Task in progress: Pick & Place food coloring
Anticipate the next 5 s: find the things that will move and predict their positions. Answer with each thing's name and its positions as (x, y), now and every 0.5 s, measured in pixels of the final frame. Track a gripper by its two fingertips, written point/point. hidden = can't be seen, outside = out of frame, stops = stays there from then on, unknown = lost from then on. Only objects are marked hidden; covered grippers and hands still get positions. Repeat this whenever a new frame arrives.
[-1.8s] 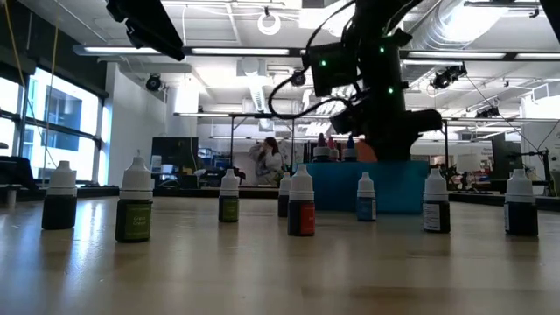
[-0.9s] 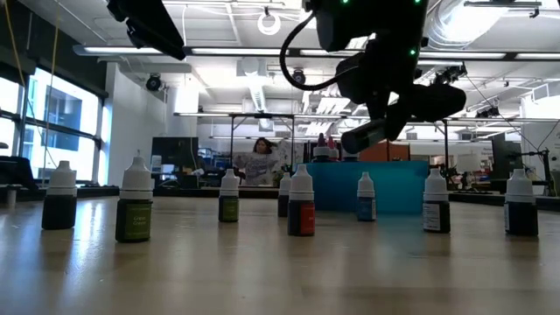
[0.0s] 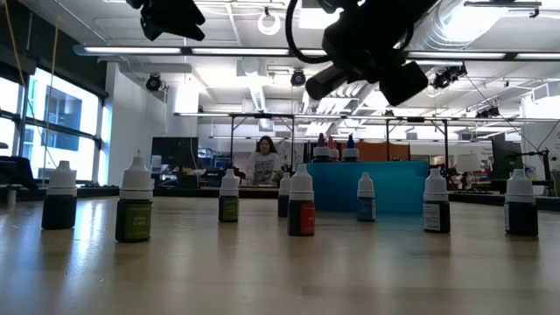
large dark bottle with black nozzle: (334, 77) (315, 74) (301, 73) (295, 76) (293, 79) (293, 82) (288, 83) (273, 82) (261, 86) (262, 91) (271, 93)
robot's left gripper: (204, 38)/(204, 23) (253, 44)/(258, 31) (278, 61)/(280, 46) (286, 80)/(288, 64) (287, 83)/(289, 66) (286, 85)/(288, 69) (284, 85)/(284, 68) (286, 93)/(286, 62) (292, 103)/(294, 80) (291, 99)/(292, 86) (289, 104)/(291, 93)
robot's right gripper: (349, 76)/(338, 60) (330, 75)/(320, 58) (317, 81)/(308, 64) (308, 84)/(299, 68) (307, 85)/(298, 69) (307, 89)/(297, 72) (305, 93)/(295, 77) (298, 91)/(288, 74) (295, 90)/(286, 73) (296, 95)/(287, 77) (304, 87)/(298, 65)

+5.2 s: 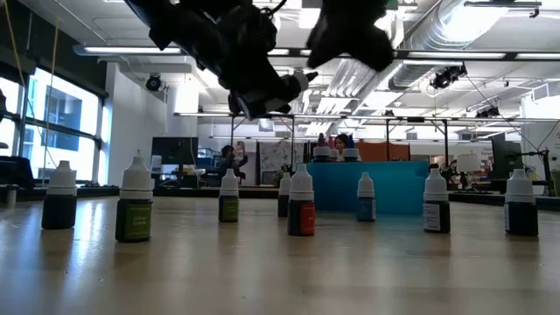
large dark bottle with black nozzle: (276, 94) (279, 92) (280, 91) (285, 78) (289, 76) (291, 76) (296, 73) (301, 72) (298, 81) stops
robot's left gripper: (290, 107)/(292, 98) (299, 96)/(301, 88) (295, 103)/(296, 96) (300, 92)/(299, 85) (308, 76)/(307, 67) (310, 83)/(310, 74) (319, 84)/(319, 74) (321, 81)/(322, 70) (314, 94)/(314, 83) (315, 92)/(316, 81) (317, 89)/(317, 78)
robot's right gripper: (313, 63)/(312, 45) (329, 79)/(332, 73) (339, 76)/(339, 74) (325, 45)/(323, 52) (330, 38)/(327, 49) (330, 42)/(327, 52) (333, 50)/(330, 61) (332, 57)/(330, 67) (331, 68)/(328, 77) (326, 52)/(323, 62) (325, 54)/(323, 60)

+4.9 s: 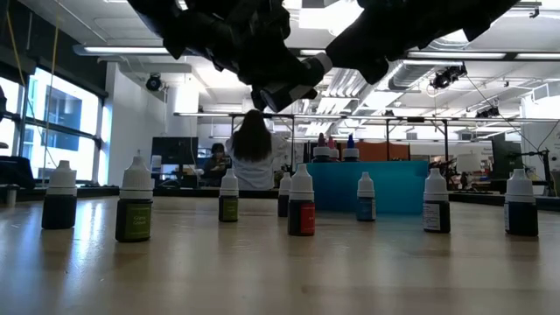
large dark bottle with black nozzle: (298, 80) (305, 94) (311, 109) (324, 119) (339, 130) (340, 148) (335, 175) (325, 173) (317, 171) stops
blue plastic bin: (367, 187) (367, 187) (367, 187) (367, 187) (353, 183) (342, 186) (341, 186) (338, 186) stops
robot's left gripper: (316, 90)/(317, 79) (317, 89)/(318, 78) (320, 89)/(321, 77) (314, 74)/(315, 55) (301, 55)/(300, 34) (298, 61)/(298, 40) (298, 61)/(298, 41) (298, 62)/(298, 41) (296, 66)/(295, 45) (254, 114)/(250, 98) (240, 173)/(239, 170)
robot's right gripper: (325, 54)/(323, 61) (325, 57)/(324, 61) (327, 63)/(326, 67) (336, 88)/(335, 90) (359, 106)/(360, 107) (357, 119)/(357, 120) (349, 149)/(350, 149) (333, 140)/(334, 142) (321, 131)/(323, 131) (324, 97)/(322, 101) (348, 96)/(343, 101)

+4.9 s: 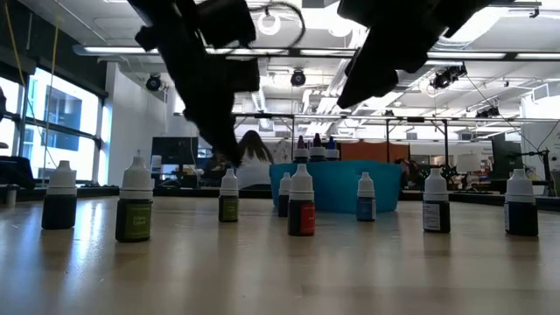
robot's left gripper: (240, 165)/(238, 160) (238, 180)/(239, 180) (233, 206)/(236, 209) (236, 206)/(236, 207) (282, 146)/(284, 145) (303, 134)/(306, 133) (294, 167)/(298, 167) (294, 167)/(297, 167) (294, 180)/(300, 180) (282, 154)/(286, 152) (252, 77)/(255, 71)
robot's right gripper: (343, 97)/(339, 103) (350, 94)/(345, 99) (350, 94)/(345, 99) (348, 95)/(343, 101) (350, 98)/(347, 104) (385, 119)/(381, 124) (393, 116)/(388, 121) (393, 116)/(388, 121) (393, 116)/(387, 121) (391, 115)/(386, 120) (330, 108)/(322, 116)

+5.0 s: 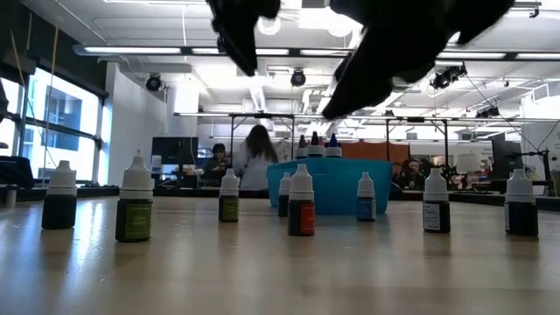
small bottle with red label: (301, 202) (301, 202) (297, 161) (294, 121) (338, 125) hidden hidden hidden hidden hidden hidden
robot's left gripper: (252, 77)/(255, 71) (206, 45)/(204, 41) (187, 61)/(185, 54) (183, 116)/(177, 108) (182, 115)/(178, 104) (188, 130)/(185, 121) (242, 129)/(241, 120) (285, 162)/(284, 153) (287, 180)/(286, 172) (295, 202)/(295, 196) (299, 203)/(300, 200)
robot's right gripper: (330, 108)/(322, 116) (297, 162)/(282, 173) (288, 190)/(279, 196) (281, 106)/(278, 113) (329, 130)/(332, 130) (330, 161)/(334, 161) stops

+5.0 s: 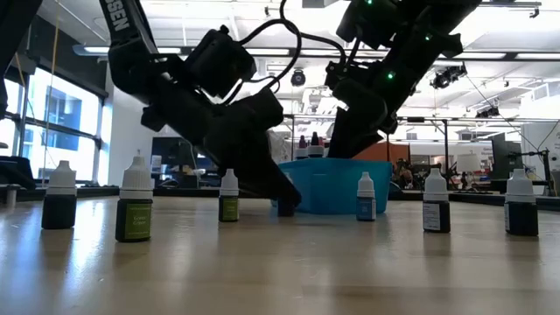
small dark bottle with white cap: (286, 196) (299, 121) (300, 136) hidden hidden hidden hidden hidden hidden hidden hidden
small bottle with blue label: (366, 198) (366, 198) (366, 198) (366, 198) (366, 198) (350, 155) (341, 129) hidden hidden hidden hidden
robot's left gripper: (299, 203)/(300, 200) (311, 111)/(312, 105) (308, 143)/(311, 139) (318, 132)/(323, 126) (323, 123)/(328, 116) (309, 112)/(310, 101) (256, 116)/(246, 95) (252, 127)/(241, 111) (246, 123)/(233, 105) (250, 140)/(237, 134) (238, 182)/(228, 182)
robot's right gripper: (329, 161)/(335, 161) (333, 162)/(337, 164) (345, 137)/(344, 142) (361, 146)/(357, 148) (351, 197)/(349, 192) (354, 205)/(353, 204) (328, 129)/(330, 129) (337, 189)/(340, 188) (336, 188)/(340, 187) (330, 145)/(331, 148) (330, 129)/(330, 133)

